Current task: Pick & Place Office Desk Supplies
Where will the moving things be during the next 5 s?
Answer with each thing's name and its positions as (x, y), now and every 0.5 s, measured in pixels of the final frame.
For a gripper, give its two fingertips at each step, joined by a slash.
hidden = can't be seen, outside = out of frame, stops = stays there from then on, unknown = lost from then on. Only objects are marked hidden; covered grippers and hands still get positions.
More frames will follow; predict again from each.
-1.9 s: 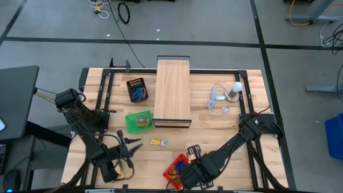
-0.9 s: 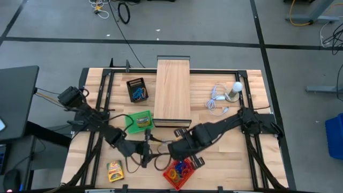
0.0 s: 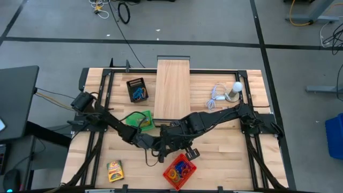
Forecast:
small yellow crayon box: hidden hidden hidden hidden (160, 135) (143, 120) (135, 111) (138, 110) (142, 111) stops
robot's left gripper: (179, 138)/(178, 150) (177, 140)/(177, 144) (177, 138)/(177, 143) (176, 140)/(176, 144) (165, 135)/(166, 140) (140, 117)/(141, 121) (137, 110)/(139, 114) (139, 110)/(141, 113) (142, 112)/(143, 115) stops
robot's right gripper: (180, 145)/(180, 145) (178, 146)/(178, 146) (177, 143)/(176, 139) (170, 145)/(166, 136) (180, 157)/(175, 148) (193, 141)/(191, 135) (206, 140)/(205, 135) (206, 142)/(205, 138) stops

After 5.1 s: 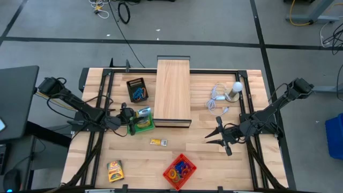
small yellow crayon box: (143, 113) (143, 113) (136, 118) stops
yellow and green crayon box: (115, 170) (115, 170) (115, 170) (115, 170) (115, 170) (115, 170) (115, 170) (115, 170) (116, 172) (131, 162) (143, 154)
robot's left gripper: (142, 114)/(143, 118) (142, 114)/(143, 118) (141, 113)/(144, 120) (142, 112)/(144, 118) (144, 110)/(146, 117) (147, 122)/(147, 129) (132, 141)/(131, 148) (118, 166)/(118, 166) (116, 172)/(116, 172) (126, 168)/(126, 168) (145, 154)/(145, 154)

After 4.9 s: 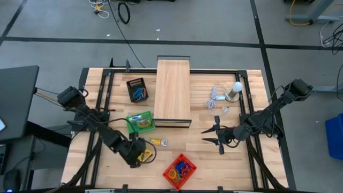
yellow and green crayon box: (143, 154) (143, 154) (144, 153) (145, 152) (148, 152) (151, 151) (156, 150) (164, 147) (164, 140) (153, 127) (144, 122)
robot's left gripper: (144, 153)/(144, 153) (144, 159)/(142, 162) (143, 152)/(140, 160) (143, 151)/(140, 158) (146, 154)/(146, 155) (151, 158)/(151, 158) (156, 156)/(156, 156) (165, 155)/(165, 155) (165, 150)/(165, 150) (147, 133)/(147, 133) (138, 127)/(138, 127)
robot's right gripper: (202, 139)/(201, 133) (202, 139)/(201, 133) (202, 139)/(201, 133) (202, 137)/(201, 131) (202, 136)/(201, 131) (202, 137)/(201, 131) (203, 142)/(201, 136) (199, 149)/(196, 140) (200, 153)/(196, 144) (199, 151)/(196, 142) (199, 149)/(195, 140)

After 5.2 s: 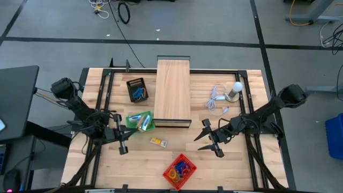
yellow and green crayon box: (144, 122) (148, 128) (152, 134) (155, 135) (156, 133) (161, 135) (162, 148) stops
robot's left gripper: (138, 129)/(138, 129) (141, 140)/(141, 140) (145, 140)/(145, 140) (147, 138)/(147, 138) (149, 135)/(149, 135) (157, 132)/(157, 132) (161, 130)/(161, 130) (157, 146)/(156, 147) (154, 147)/(151, 155) (151, 145)/(150, 154) (149, 145)/(148, 153)
robot's right gripper: (198, 150)/(194, 141) (184, 150)/(179, 142) (175, 139)/(171, 131) (167, 137)/(162, 128) (166, 136)/(162, 128) (165, 135)/(161, 127) (167, 139)/(164, 135) (174, 150)/(171, 144) (173, 156)/(169, 147) (164, 155)/(161, 146) (162, 157)/(161, 148)

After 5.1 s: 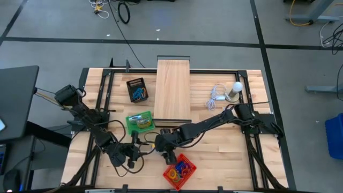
yellow and green crayon box: (161, 148) (160, 149) (159, 150) (159, 153) (158, 156) (152, 162) (138, 158) (131, 152) (142, 153) (154, 157) (154, 153)
robot's left gripper: (149, 145)/(148, 153) (149, 145)/(148, 153) (149, 145)/(148, 153) (149, 144)/(148, 153) (150, 145)/(149, 153) (142, 148)/(142, 154) (126, 152)/(126, 158) (131, 141)/(133, 150) (122, 161)/(120, 170) (150, 146)/(149, 154) (152, 146)/(150, 156)
robot's right gripper: (162, 156)/(161, 147) (161, 155)/(160, 146) (163, 156)/(161, 147) (160, 156)/(158, 149) (159, 157)/(158, 154) (154, 164)/(153, 160) (143, 161)/(142, 157) (134, 150)/(134, 146) (148, 154)/(148, 150) (160, 154)/(160, 149) (159, 151)/(159, 147)

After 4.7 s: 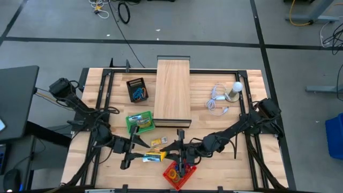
yellow and green crayon box: (154, 157) (153, 151) (153, 150) (152, 148) (152, 146) (152, 144) (149, 146) (145, 137) (136, 128) stops
robot's left gripper: (152, 144)/(151, 153) (152, 147)/(149, 158) (152, 146)/(149, 157) (152, 143)/(151, 151) (153, 143)/(152, 149) (152, 143)/(151, 149) (148, 145)/(147, 150) (146, 135)/(146, 140) (134, 127)/(135, 131) stops
robot's right gripper: (160, 153)/(159, 149) (159, 147)/(159, 143) (159, 147)/(159, 143) (157, 146)/(157, 142) (158, 149)/(158, 138) (168, 155)/(167, 142) (190, 147)/(187, 135) (213, 129)/(211, 121) stops

